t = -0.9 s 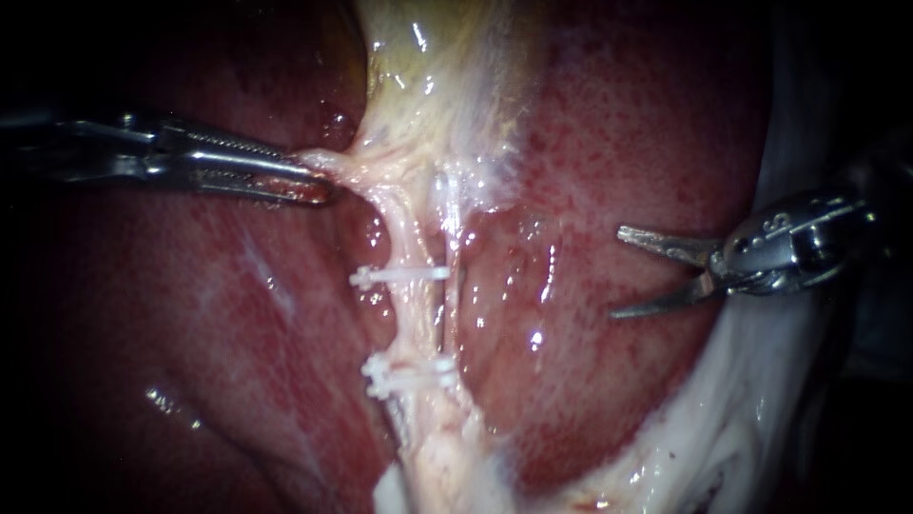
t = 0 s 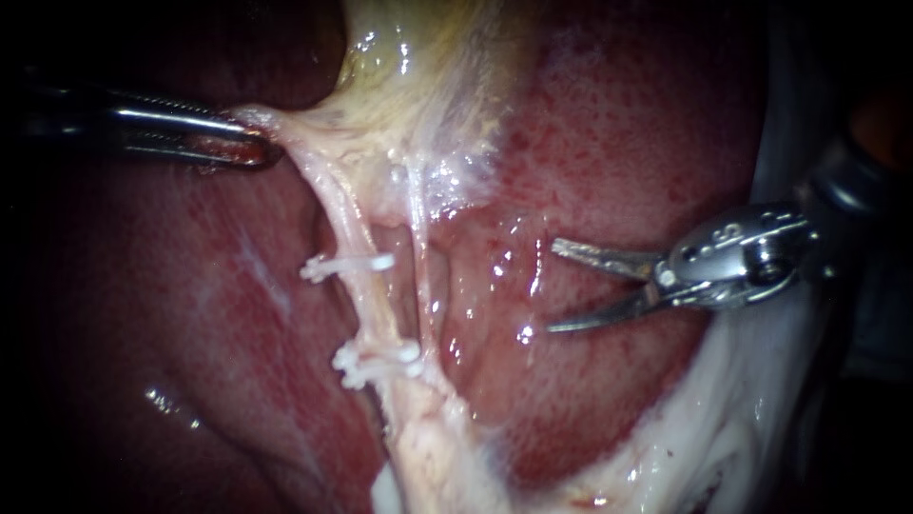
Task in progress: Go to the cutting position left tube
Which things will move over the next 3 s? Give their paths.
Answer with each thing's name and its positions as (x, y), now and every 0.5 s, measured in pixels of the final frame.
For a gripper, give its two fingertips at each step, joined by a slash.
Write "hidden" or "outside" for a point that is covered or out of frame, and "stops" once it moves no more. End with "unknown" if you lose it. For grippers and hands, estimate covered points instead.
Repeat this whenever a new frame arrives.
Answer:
right gripper: (553, 246)/(546, 328) (445, 273)/(442, 348) (399, 286)/(398, 354) (360, 293)/(367, 357) (321, 300)/(335, 360) (292, 298)/(306, 359) (262, 297)/(277, 358)

